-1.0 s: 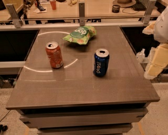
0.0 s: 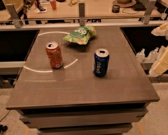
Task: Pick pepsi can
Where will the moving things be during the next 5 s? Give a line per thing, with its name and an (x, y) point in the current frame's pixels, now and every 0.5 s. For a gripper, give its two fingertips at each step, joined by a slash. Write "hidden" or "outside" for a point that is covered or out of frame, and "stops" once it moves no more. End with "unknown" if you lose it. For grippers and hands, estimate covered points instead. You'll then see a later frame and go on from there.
white gripper with yellow fingers: (152, 33)/(152, 74) (155, 37)/(149, 78) (157, 42)/(146, 81) (150, 45)/(136, 81) (143, 47)/(129, 82) (139, 48)/(126, 82) (132, 49)/(122, 83) (123, 50)/(115, 83) (114, 51)/(109, 84) (108, 50)/(104, 83) (104, 49)/(99, 81)

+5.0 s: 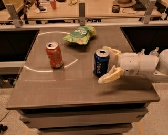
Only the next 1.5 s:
blue Pepsi can: (101, 63) (100, 64) (99, 62) (97, 59)
white gripper with yellow fingers: (104, 49)/(99, 81) (98, 51)/(94, 71) (94, 50)/(91, 65) (92, 46)/(89, 61)

